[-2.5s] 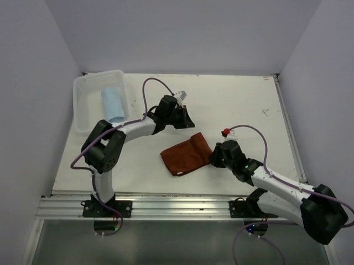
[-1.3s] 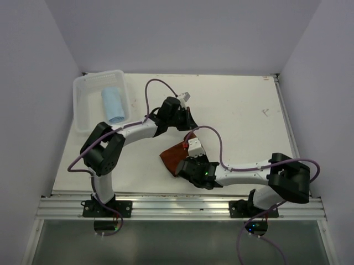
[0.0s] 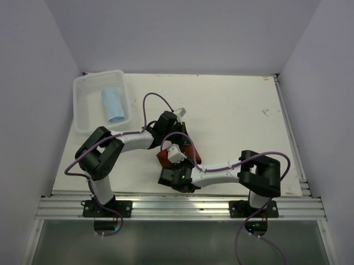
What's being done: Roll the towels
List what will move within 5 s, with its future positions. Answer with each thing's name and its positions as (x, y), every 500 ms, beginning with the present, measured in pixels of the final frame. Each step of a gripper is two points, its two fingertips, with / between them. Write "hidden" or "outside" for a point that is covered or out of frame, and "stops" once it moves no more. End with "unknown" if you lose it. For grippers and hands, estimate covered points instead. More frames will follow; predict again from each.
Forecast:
robot's right gripper: (192, 160)/(193, 159) (190, 161)/(194, 158) (190, 162)/(200, 157) (194, 154)/(205, 154) (190, 159)/(200, 160) (186, 161)/(195, 162) (186, 163)/(195, 164) (189, 161)/(200, 160) (187, 166)/(197, 163) (194, 163)/(198, 163) (196, 165)/(197, 164)

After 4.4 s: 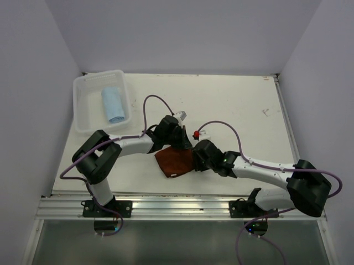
brown towel: (177, 158) (177, 158) (177, 160) (176, 161) (175, 163) (174, 164) (171, 167) stops
robot's left gripper: (192, 146)/(192, 146) (192, 145)/(192, 145) (191, 146)/(191, 146) (192, 143)/(192, 143) (191, 144)/(191, 144) (187, 150)/(187, 150) (182, 153)/(182, 153) (181, 154)/(181, 154) (181, 155)/(181, 155) (180, 155)/(180, 155) (179, 145)/(179, 145)
robot's right gripper: (193, 164)/(198, 163) (196, 164)/(197, 164) (195, 167)/(196, 166) (193, 167)/(195, 166) (185, 171)/(186, 170) (185, 173)/(185, 172) (183, 174)/(186, 170) (178, 176)/(187, 168) (177, 168)/(189, 162) (178, 174)/(188, 170) (181, 172)/(183, 171)

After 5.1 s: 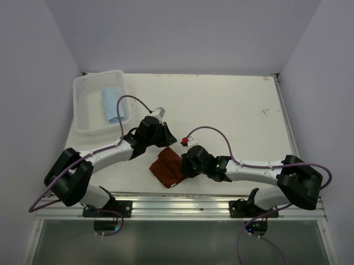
brown towel: (169, 167) (168, 161) (167, 156) (168, 156) (167, 157) (166, 158) (165, 159) (165, 160) (165, 161) (164, 162) (163, 163)
robot's left gripper: (175, 140)/(176, 140) (166, 131)/(167, 131) (163, 125)/(165, 125) (164, 130)/(165, 129) (165, 131)/(166, 131) (168, 141)/(169, 141) (169, 150)/(170, 150) (168, 155)/(168, 155) (167, 155)/(167, 155) (165, 156)/(166, 156) (164, 157)/(165, 157)
robot's right gripper: (182, 171)/(184, 170) (183, 163)/(185, 162) (178, 161)/(181, 159) (177, 162)/(179, 161) (173, 168)/(174, 166) (171, 169)/(172, 167) (170, 170)/(171, 168) (169, 174)/(171, 168) (167, 180)/(173, 171) (170, 166)/(180, 160) (167, 170)/(177, 166)

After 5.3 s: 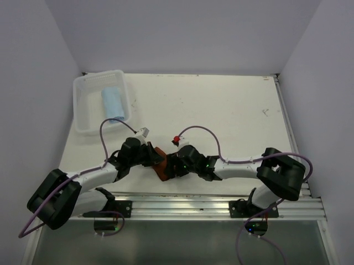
brown towel: (163, 164) (161, 165) (156, 165) (151, 164) (152, 163) (152, 162) hidden (155, 161) (157, 161) stops
robot's left gripper: (163, 158)/(163, 158) (161, 159)/(162, 159) (156, 157)/(164, 155) (144, 155)/(160, 151) (142, 162)/(157, 154) (144, 168)/(159, 158) (145, 169)/(161, 160) (149, 167)/(162, 160) (153, 165)/(160, 161) (156, 161)/(163, 158) (154, 161)/(161, 158)
robot's right gripper: (164, 172)/(175, 168) (166, 173)/(170, 171) (164, 174)/(168, 171) (163, 173)/(166, 171) (163, 173)/(166, 171) (161, 174)/(165, 171) (158, 175)/(161, 172) (157, 175)/(161, 173) (155, 177)/(163, 171) (168, 172)/(178, 165) (178, 171)/(189, 166)

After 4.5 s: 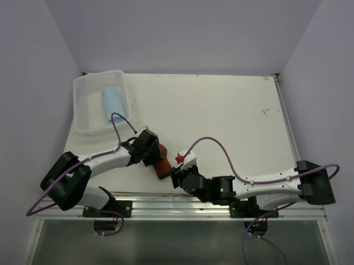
brown towel: (160, 161) (159, 162) (153, 156) (142, 125) (112, 106) (91, 106) (91, 111) (93, 112) (94, 111) (93, 111) hidden
robot's left gripper: (156, 161)/(163, 158) (154, 161)/(161, 158) (151, 156)/(156, 154) (146, 137)/(152, 136) (109, 94)/(115, 90) (81, 104)/(87, 101) (85, 111)/(90, 109) (88, 113)/(96, 111) (87, 114)/(100, 110) (78, 102)/(93, 97) (79, 86)/(97, 78)
robot's right gripper: (169, 172)/(180, 165) (179, 169)/(190, 165) (188, 162)/(197, 160) (189, 162)/(197, 161) (188, 159)/(196, 157) (188, 158)/(196, 157) (191, 155)/(199, 155) (189, 152)/(197, 152) (189, 151)/(197, 151) (190, 150)/(198, 150) (191, 134)/(203, 134)

